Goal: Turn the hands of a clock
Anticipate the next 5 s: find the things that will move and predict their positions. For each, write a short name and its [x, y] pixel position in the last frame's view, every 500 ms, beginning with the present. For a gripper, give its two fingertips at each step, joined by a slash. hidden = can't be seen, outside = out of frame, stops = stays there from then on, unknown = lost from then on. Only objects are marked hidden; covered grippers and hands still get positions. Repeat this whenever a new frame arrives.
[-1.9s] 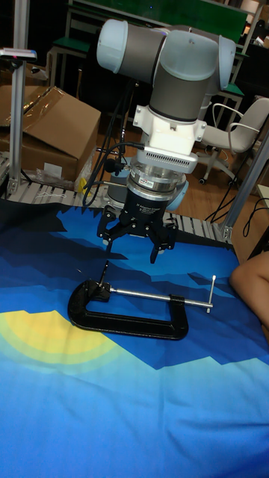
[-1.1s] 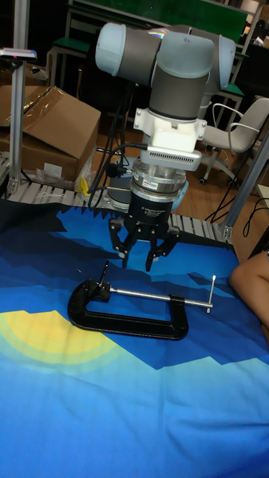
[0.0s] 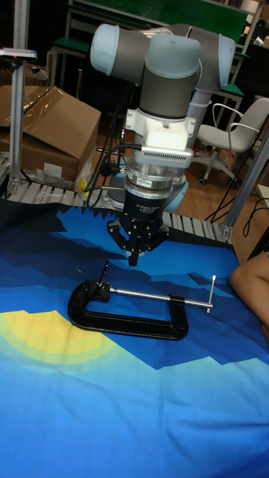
black two-finger gripper: [131, 265]/[134, 265] [125, 257]/[129, 257] [121, 247]/[125, 248] [115, 237]/[119, 237] [108, 221]/[112, 221] [104, 217]/[108, 217] [101, 218]/[105, 218] [101, 239]/[105, 239] [94, 270]/[97, 270] [93, 267]/[96, 268] [94, 271]/[97, 271]

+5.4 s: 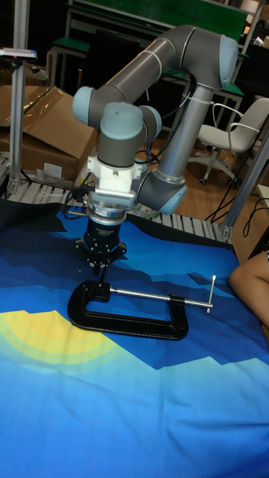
black clock hand: [104, 273] [104, 273] [104, 273] [104, 273] [104, 273] [104, 273] [104, 273] [107, 275] [110, 276] [115, 279] [117, 282]
black two-finger gripper: [94, 273]/[98, 274] [94, 280]/[98, 280] [91, 281]/[94, 281] [90, 275]/[93, 275] [90, 272]/[93, 272] [91, 268]/[94, 268] [94, 265]/[97, 265] [103, 268]/[106, 268] [112, 271]/[115, 271] [119, 276]/[122, 276] [120, 280]/[123, 280]

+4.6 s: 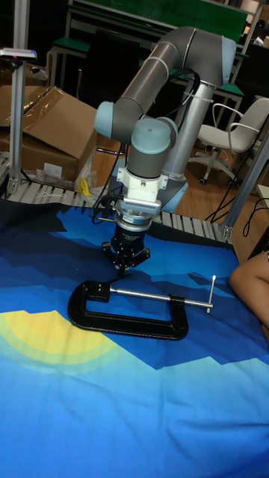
black clock hand: [115, 280] [117, 283] [119, 286] stops
black two-finger gripper: [119, 276]/[122, 277] [121, 281]/[124, 281] [122, 286]/[125, 286] [122, 286]/[125, 287] [120, 280]/[123, 281] [117, 268]/[120, 269] [107, 256]/[111, 256] [100, 246]/[103, 247] [95, 236]/[98, 237] [95, 220]/[98, 220] [95, 211]/[98, 212]

